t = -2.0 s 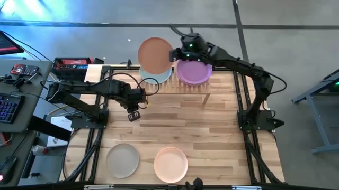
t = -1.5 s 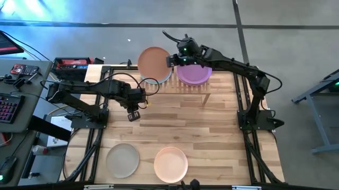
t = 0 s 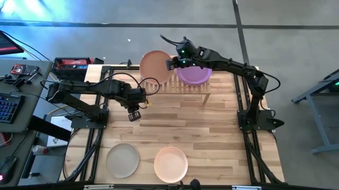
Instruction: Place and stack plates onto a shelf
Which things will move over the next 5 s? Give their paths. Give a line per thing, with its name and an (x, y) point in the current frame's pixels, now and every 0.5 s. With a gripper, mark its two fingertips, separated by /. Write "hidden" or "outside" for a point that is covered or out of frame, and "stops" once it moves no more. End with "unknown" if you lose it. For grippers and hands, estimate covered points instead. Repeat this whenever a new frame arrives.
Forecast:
robot's left gripper: (137, 106)/(137, 108) (137, 106)/(137, 108) (137, 106)/(137, 108) (131, 111)/(132, 113) (129, 122)/(129, 124) (131, 132)/(130, 134) (133, 139)/(132, 141) (132, 144)/(132, 146) (132, 144)/(132, 146) (132, 145)/(132, 147) (131, 147)/(131, 147)
robot's right gripper: (171, 62)/(171, 62) (170, 60)/(171, 60) (168, 59)/(170, 59) (164, 68)/(164, 67) (168, 72)/(168, 71) (175, 77)/(176, 75) (177, 82)/(178, 81) stops

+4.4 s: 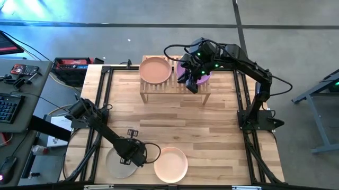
grey plate: (122, 160) (125, 164) (130, 157) (140, 134) (148, 103) (149, 66) (149, 49) (153, 60) (154, 63) stops
robot's left gripper: (132, 144)/(131, 147) (131, 147)/(131, 147) (131, 140)/(131, 140) (132, 119)/(132, 119) (133, 93)/(133, 93) (132, 60)/(132, 60) (133, 44)/(133, 44) (138, 54)/(138, 54) (140, 59)/(140, 59) (141, 58)/(141, 58) (140, 61)/(140, 61)
robot's right gripper: (178, 82)/(178, 81) (178, 82)/(179, 81) (179, 83)/(180, 82) (180, 81)/(180, 80) (180, 78)/(181, 76) (181, 73)/(181, 72) (182, 68)/(183, 67) (183, 68)/(184, 67) (183, 71)/(184, 70) stops

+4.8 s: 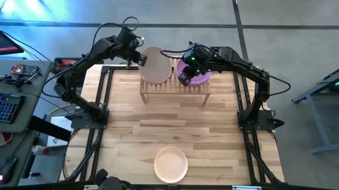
robot's left gripper: (140, 58)/(140, 58) (141, 62)/(141, 62) (140, 61)/(141, 62) (145, 63)/(147, 65) (150, 73)/(152, 74) (151, 76)/(152, 78) (150, 71)/(152, 73) (139, 78)/(140, 80) (137, 87)/(138, 89) (131, 100)/(132, 102) (122, 98)/(123, 100)
robot's right gripper: (183, 72)/(184, 71) (183, 72)/(184, 71) (183, 72)/(184, 71) (183, 72)/(184, 71) (182, 72)/(183, 71) (182, 73)/(183, 72) (181, 76)/(182, 75) (178, 101)/(179, 100) (173, 119)/(175, 116) (172, 135)/(174, 131) (173, 145)/(174, 141)

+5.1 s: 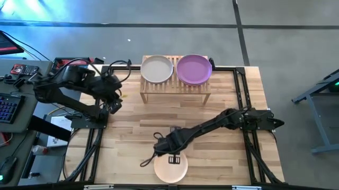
pale peach plate: (171, 165) (171, 165) (171, 165) (171, 165) (172, 165) (171, 162) (167, 154) (160, 133) (155, 101) (155, 67) (158, 57)
robot's left gripper: (121, 98)/(122, 100) (120, 99)/(121, 101) (120, 98)/(121, 101) (120, 98)/(121, 101) (120, 98)/(121, 101) (120, 98)/(121, 101) (120, 98)/(121, 101) (123, 99)/(124, 101) (123, 89)/(125, 92) stops
robot's right gripper: (173, 148)/(173, 144) (167, 151)/(166, 147) (167, 150)/(166, 146) (168, 150)/(167, 146) (169, 148)/(169, 148) (171, 146)/(171, 146) (168, 139)/(168, 139) (166, 120)/(166, 120) (166, 89)/(166, 89) (168, 59)/(168, 59) (174, 51)/(174, 51)

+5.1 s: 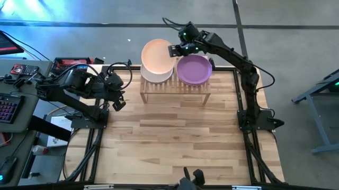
pale peach plate: (159, 56) (156, 64) (156, 64) (157, 65) (157, 68) stops
robot's left gripper: (123, 88)/(125, 91) (123, 88)/(125, 91) (123, 88)/(125, 91) (123, 88)/(125, 91) (123, 88)/(125, 91) (123, 88)/(125, 91) (123, 88)/(125, 91) (123, 89)/(125, 91) (122, 88)/(123, 91) (115, 85)/(116, 88) (120, 96)/(121, 98)
robot's right gripper: (174, 53)/(174, 53) (171, 59)/(171, 59) (170, 60)/(170, 60) (171, 60)/(171, 60) (170, 60)/(172, 59) (163, 65)/(165, 64) (164, 75)/(167, 73) (163, 77)/(166, 76) (159, 74)/(162, 72) (164, 81)/(166, 78) (180, 77)/(182, 74)

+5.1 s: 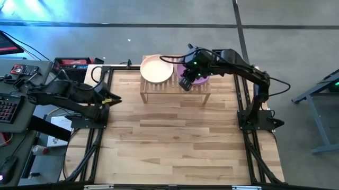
robot's left gripper: (122, 98)/(122, 100) (128, 102)/(128, 104) (131, 107)/(131, 109) (134, 112)/(134, 114) stops
robot's right gripper: (181, 76)/(183, 73) (181, 77)/(183, 74) (182, 76)/(185, 73) (184, 74)/(186, 72) (199, 65)/(201, 62) (227, 68)/(229, 65) (222, 91)/(222, 88) (216, 103)/(216, 100) (217, 108)/(216, 105) (215, 112)/(214, 109) (214, 112)/(213, 109)

